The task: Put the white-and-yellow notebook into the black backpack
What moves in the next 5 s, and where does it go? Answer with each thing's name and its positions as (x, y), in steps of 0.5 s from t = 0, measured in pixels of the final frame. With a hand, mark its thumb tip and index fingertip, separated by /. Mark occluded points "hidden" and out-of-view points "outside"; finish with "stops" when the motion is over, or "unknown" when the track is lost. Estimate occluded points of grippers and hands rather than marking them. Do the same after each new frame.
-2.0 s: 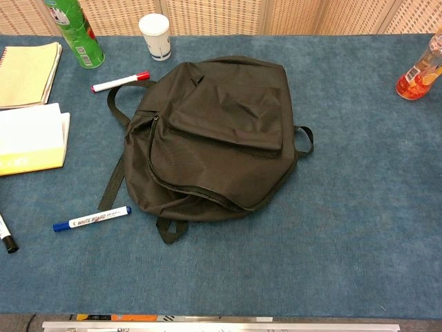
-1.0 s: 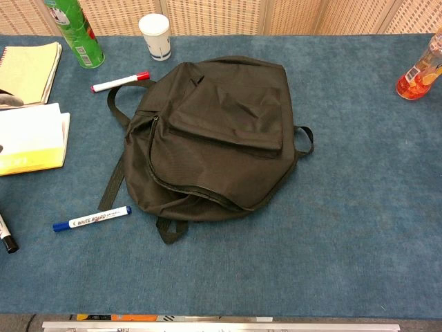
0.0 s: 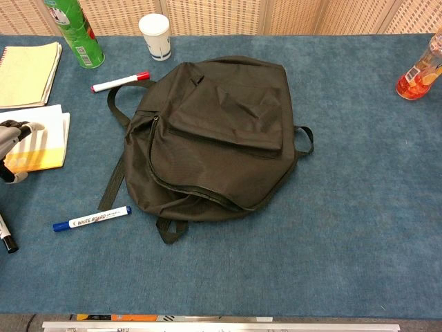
white-and-yellow notebook: (29, 140) (29, 142) (29, 141) (29, 136) (28, 125) (25, 115) (26, 111) (26, 102) (25, 86) (28, 78) (29, 80)
left robot hand: (27, 175)/(43, 128) (30, 176)/(47, 131) (31, 173)/(45, 128) (33, 168)/(44, 127) (31, 146)/(38, 122) (27, 129)/(30, 117) (28, 124)/(28, 116) (23, 112)/(21, 106) (12, 99)/(10, 90) outside outside
right robot hand: outside outside outside outside outside outside outside outside outside (415, 128)/(409, 70) (285, 182)/(255, 113)

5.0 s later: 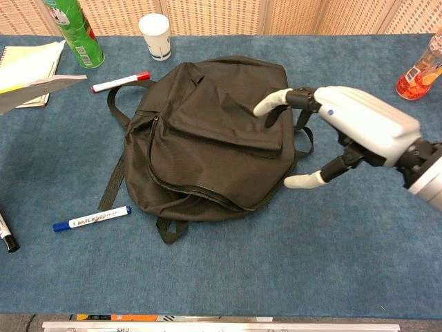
white-and-yellow notebook: (29, 80) (29, 83) (27, 84) (28, 86) (36, 95) (60, 109) (101, 126) (144, 129) (175, 126) (191, 116) (189, 130)
black backpack: (209, 139) (209, 139) (209, 139) (208, 139) (206, 139) (204, 131) (202, 120) (201, 117) (200, 115) (200, 113) (195, 111)
left robot hand: outside outside outside outside outside (37, 141)/(35, 133) (72, 148)/(70, 141) (119, 149)/(119, 144) (148, 145)/(148, 140) (167, 141)/(168, 135) (165, 146)/(166, 141)
right robot hand: (285, 182)/(255, 113) (225, 203)/(192, 135) (216, 190)/(191, 140) (223, 132)/(212, 122) (222, 92)/(221, 76) (213, 58)/(217, 40) (204, 26)/(207, 7) (200, 14)/(204, 0) (199, 9)/(203, 0) (193, 3)/(198, 0) (191, 0)/(195, 0)

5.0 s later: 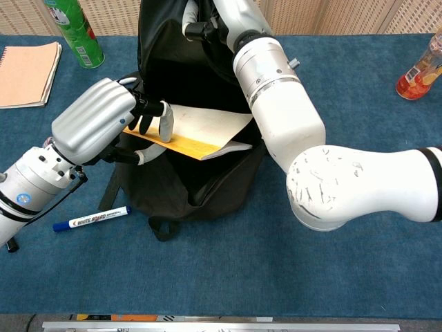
white-and-yellow notebook: (189, 130) (193, 120) (202, 115) (206, 119) (204, 124) (200, 131) (199, 136) (196, 142) (193, 146) hidden hidden
black backpack: (195, 111) (189, 112) (186, 113) (186, 112) (187, 114) (190, 115) (193, 117) (194, 132) (196, 142) stops
left robot hand: (165, 146)/(166, 141) (171, 138)/(171, 132) (180, 132)/(181, 127) (185, 135)/(186, 130) (178, 142)/(193, 109) (157, 151)/(182, 87) (122, 155)/(146, 82) (68, 139)/(78, 58) (19, 120)/(16, 33) outside outside
right robot hand: (191, 0)/(195, 0) (184, 4)/(189, 0) (181, 2)/(186, 0) (176, 9)/(181, 0) (179, 12)/(184, 0) (187, 15)/(191, 0) (200, 19)/(204, 0) (193, 80)/(190, 49) (210, 120)/(198, 43) (280, 82)/(269, 26) outside

